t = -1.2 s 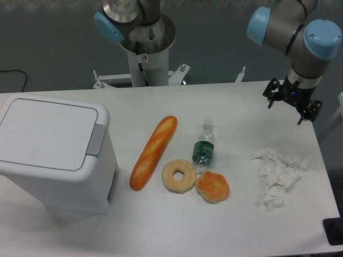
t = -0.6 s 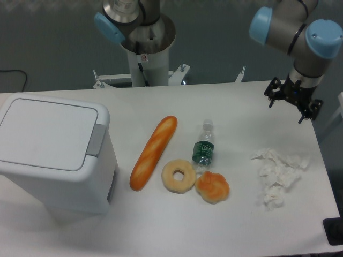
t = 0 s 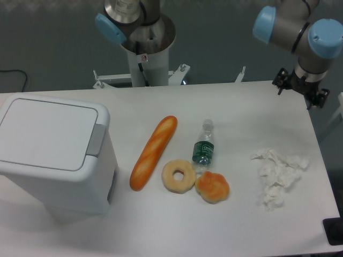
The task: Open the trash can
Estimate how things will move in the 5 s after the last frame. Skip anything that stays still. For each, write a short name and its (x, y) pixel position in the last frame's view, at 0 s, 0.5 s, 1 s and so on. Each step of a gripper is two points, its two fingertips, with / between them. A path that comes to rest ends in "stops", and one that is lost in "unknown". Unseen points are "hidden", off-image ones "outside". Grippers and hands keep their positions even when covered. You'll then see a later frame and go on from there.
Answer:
gripper: (315, 96)/(287, 83) (310, 97)/(281, 85) (288, 101)/(265, 93) (257, 103)/(253, 102) (228, 113)/(225, 113) (207, 120)/(204, 119) (188, 122)/(184, 121) (156, 124)/(152, 123) (130, 135)/(126, 134) (117, 141)/(113, 140) (108, 144)/(104, 143)

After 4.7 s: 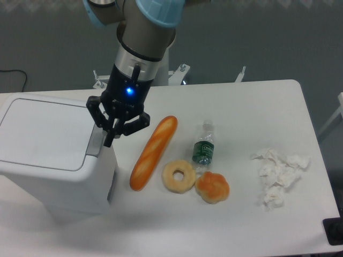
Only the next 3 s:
white trash can lid: (47, 134) (47, 134) (39, 127) (17, 114) (7, 114) stops
gripper: (111, 144)/(108, 143) (107, 144)/(103, 143) (104, 143)/(100, 141) (103, 143)/(99, 141) (122, 143)/(97, 136) (193, 129)/(154, 124) (255, 113)/(218, 110)

